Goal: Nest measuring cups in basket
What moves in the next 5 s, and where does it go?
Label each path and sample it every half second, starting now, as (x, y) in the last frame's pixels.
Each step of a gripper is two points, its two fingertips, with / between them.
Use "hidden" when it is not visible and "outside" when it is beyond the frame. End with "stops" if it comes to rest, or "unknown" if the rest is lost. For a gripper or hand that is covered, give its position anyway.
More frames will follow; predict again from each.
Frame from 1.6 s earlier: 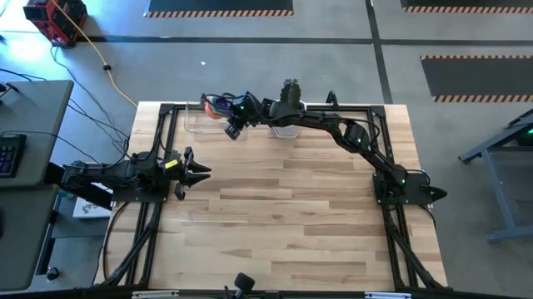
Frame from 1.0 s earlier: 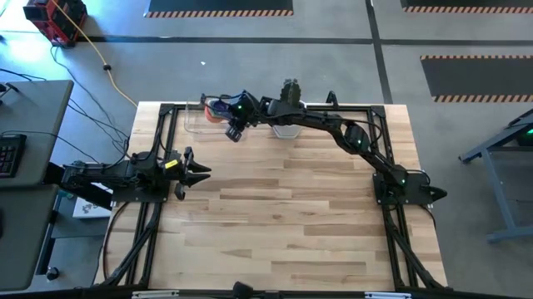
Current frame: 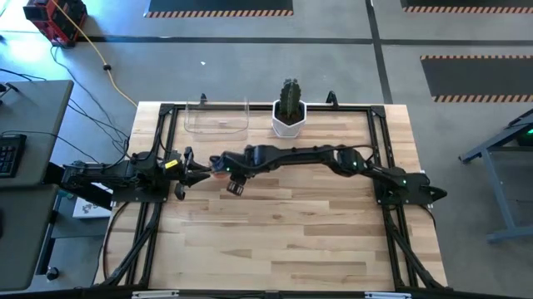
robot's right gripper: (235, 174)/(238, 169) (237, 182)/(240, 177) (237, 183)/(241, 177) (237, 184)/(241, 177) (236, 185)/(241, 175) (233, 185)/(238, 175) (235, 174)/(241, 163) (248, 159)/(254, 144) (271, 141)/(278, 125) (309, 147)/(317, 133) (332, 157)/(338, 146)

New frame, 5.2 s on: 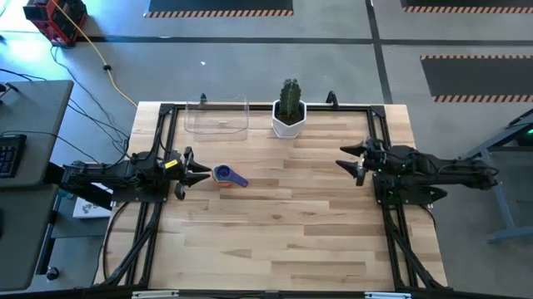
robot's left gripper: (211, 171)/(210, 176) (211, 171)/(210, 176) (211, 171)/(210, 176) (211, 171)/(210, 176) (211, 171)/(210, 176) (211, 171)/(210, 176) (211, 170)/(210, 174) (208, 166)/(207, 170) (214, 160)/(214, 165) (230, 160)/(229, 166) (242, 165)/(241, 173)
robot's right gripper: (335, 161)/(339, 149) (335, 168)/(336, 156) (334, 174)/(333, 161) stops

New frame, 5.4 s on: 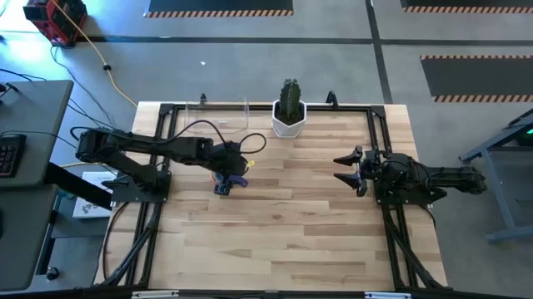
stack of colorful measuring cups: (228, 176) (228, 176) (228, 176) (228, 176) (228, 176) (227, 176) (225, 176) (224, 175) (223, 174) (218, 168) (217, 149)
robot's left gripper: (244, 167)/(241, 182) (243, 171)/(239, 187) (242, 172)/(237, 190) (243, 172)/(237, 189) (242, 174)/(238, 190) (242, 177)/(239, 185) (241, 178)/(239, 185) (241, 176)/(239, 183) (240, 176)/(237, 183) (234, 170)/(232, 177) (235, 151)/(233, 158)

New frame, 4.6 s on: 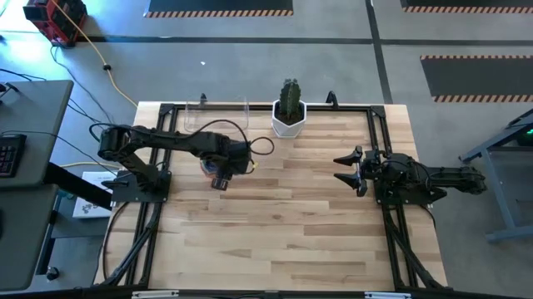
stack of colorful measuring cups: (217, 166) (217, 145) (214, 116) (214, 112) (218, 121) stops
robot's left gripper: (233, 167)/(231, 174) (235, 145)/(233, 152) (230, 108)/(230, 115) (227, 107)/(227, 114) (231, 115)/(231, 121) (231, 115)/(232, 121) (232, 114)/(233, 124) (231, 112)/(232, 124) (226, 136)/(228, 149) (212, 153)/(213, 167) (212, 160)/(212, 174)

